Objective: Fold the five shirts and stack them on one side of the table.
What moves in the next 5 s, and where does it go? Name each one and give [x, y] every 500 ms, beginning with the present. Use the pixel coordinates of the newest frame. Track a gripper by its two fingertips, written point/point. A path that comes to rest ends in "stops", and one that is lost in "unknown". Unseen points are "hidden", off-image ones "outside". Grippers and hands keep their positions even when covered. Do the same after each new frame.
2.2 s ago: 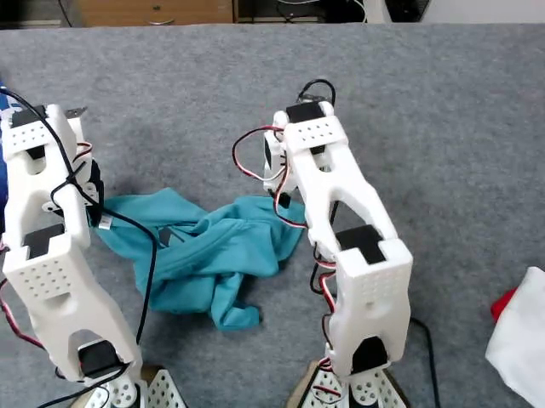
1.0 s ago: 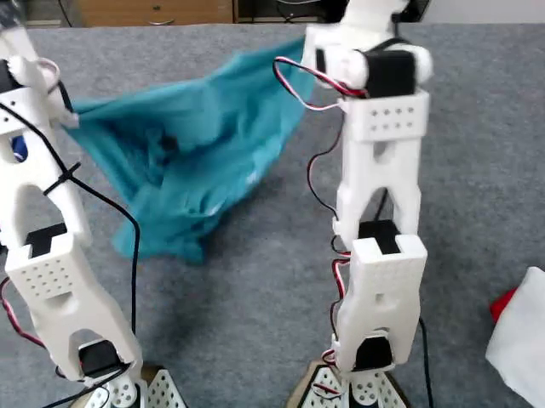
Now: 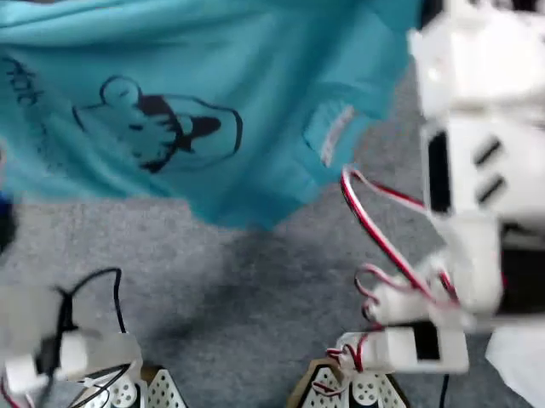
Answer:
teal T-shirt: [209, 95] [223, 174] [231, 168] [239, 161] [237, 159] [239, 173] [239, 183] [237, 189] [235, 194] [235, 201] [233, 203]
left gripper: outside outside outside [141, 78]/[135, 78] [144, 76]/[137, 77] [146, 115]/[140, 117] [141, 140]/[134, 142] [132, 153]/[125, 155] [124, 160]/[117, 162] [120, 174]/[113, 175] [108, 181]/[101, 182]
right gripper: outside outside outside [334, 14]/[341, 14] [340, 20]/[346, 20] [338, 58]/[345, 58] [331, 118]/[338, 118] [324, 182]/[331, 181] [317, 231]/[324, 230] [317, 265]/[324, 263] [324, 259]/[331, 258]

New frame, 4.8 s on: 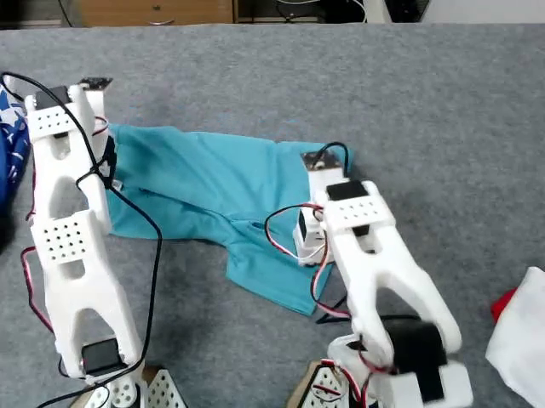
left gripper: [112, 184]/[105, 186] [103, 175]/[96, 177] [106, 196]/[100, 198] [103, 211]/[96, 213] [102, 214]/[95, 216] [103, 216]/[96, 218] [114, 210]/[94, 216] [97, 197]/[88, 200] [119, 222]/[98, 230] [132, 213]/[84, 221] [126, 214]/[71, 222]
right gripper: [317, 263]/[324, 262] [336, 252]/[342, 252] [336, 253]/[342, 253] [343, 252]/[350, 253] [331, 271]/[337, 269] [321, 286]/[328, 283] [318, 281]/[326, 277] [292, 274]/[303, 267] [269, 298]/[284, 285] [269, 308]/[286, 291] [261, 309]/[278, 290]

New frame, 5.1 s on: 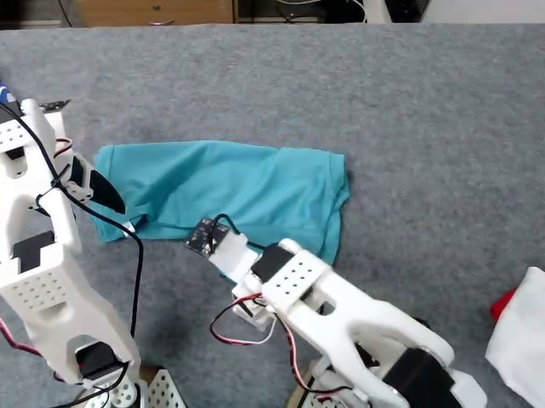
teal T-shirt: [231, 207] [231, 207] [231, 206] [229, 203] [223, 191] [221, 189] [221, 189] [221, 189] [218, 190] [212, 191] [207, 192]
left gripper: [124, 214]/[68, 223] [124, 214]/[68, 223] [118, 217]/[61, 226] [112, 219]/[54, 229] [112, 219]/[54, 229] [112, 219]/[54, 229] [114, 219]/[56, 228] [116, 202]/[62, 213] [116, 181]/[73, 193] [112, 187]/[86, 195] [99, 184]/[92, 186]
right gripper: [260, 309]/[276, 290] [265, 300]/[270, 294] [276, 289]/[281, 284] [287, 271]/[293, 266] [296, 223]/[300, 218] [289, 191]/[293, 185] [288, 194]/[295, 184] [299, 200]/[310, 187] [313, 198]/[324, 189] stops

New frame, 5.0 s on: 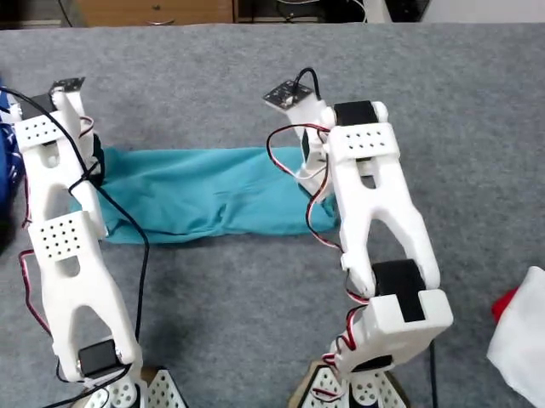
teal T-shirt: [207, 192] [214, 190] [244, 189] [256, 189] [265, 188] [272, 190] stops
left gripper: [99, 184]/[92, 186] [148, 156]/[141, 158] [227, 160]/[220, 160] [272, 161]/[265, 160] [292, 150]/[285, 150] [327, 166]/[319, 166] [346, 182]/[327, 180] [253, 139]/[233, 140] [191, 158]/[176, 159] [137, 191]/[129, 193] [127, 201]/[119, 203]
right gripper: [313, 198]/[324, 189] [373, 139]/[385, 135] [423, 130]/[436, 130] [440, 138]/[453, 139] [441, 138]/[454, 139] [445, 140]/[458, 141] [445, 140]/[458, 141] [378, 131]/[391, 130] [320, 160]/[333, 158] [265, 198]/[278, 196] [261, 205]/[273, 202]

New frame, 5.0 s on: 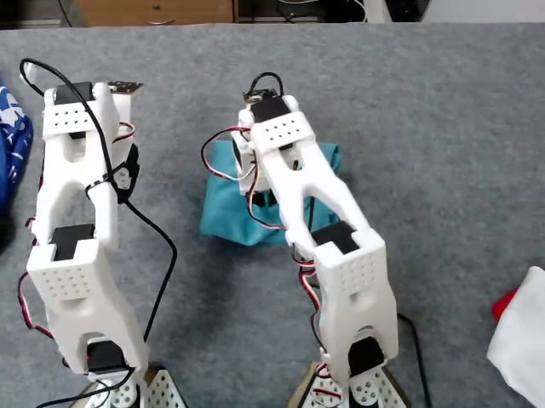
left gripper: [127, 201]/[119, 203] [127, 201]/[119, 203] [100, 206]/[92, 207] [96, 207]/[89, 208] [96, 207]/[89, 208] [96, 207]/[89, 208] [145, 193]/[137, 194] [204, 185]/[197, 184] [230, 193]/[222, 192] stops
right gripper: [261, 205]/[273, 202] [256, 196]/[271, 194] [253, 205]/[268, 201] [250, 208]/[264, 206] [277, 212]/[292, 209] [304, 216]/[320, 213] [305, 181]/[321, 179] [298, 196]/[313, 193] [334, 218]/[348, 216] [346, 209]/[360, 208] [322, 176]/[335, 174]

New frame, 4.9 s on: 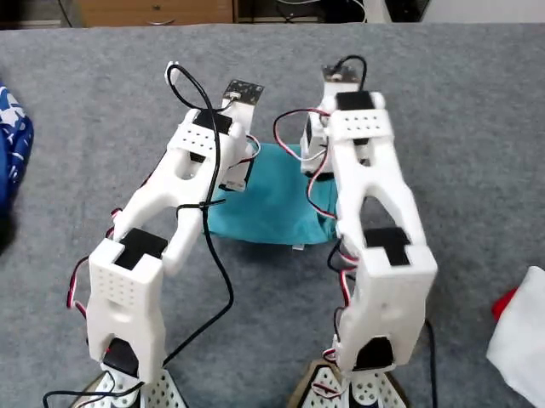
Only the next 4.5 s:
teal T-shirt: [272, 193] [284, 192] [283, 192] [282, 193] [280, 193] [276, 191] stops
left gripper: [233, 190]/[226, 189] [227, 200]/[220, 198] [234, 191]/[226, 189] [240, 181]/[232, 180] [241, 170]/[233, 169] [233, 156]/[225, 155] [230, 179]/[223, 177] [194, 247]/[186, 244] [171, 266]/[163, 263] [154, 270]/[146, 269]
right gripper: [318, 179]/[331, 178] [337, 161]/[349, 161] [332, 187]/[345, 186] [327, 212]/[340, 211] [329, 220]/[342, 218] [341, 202]/[354, 201] [341, 218]/[353, 215] [332, 230]/[343, 229] [317, 224]/[327, 226] [301, 213]/[309, 218]

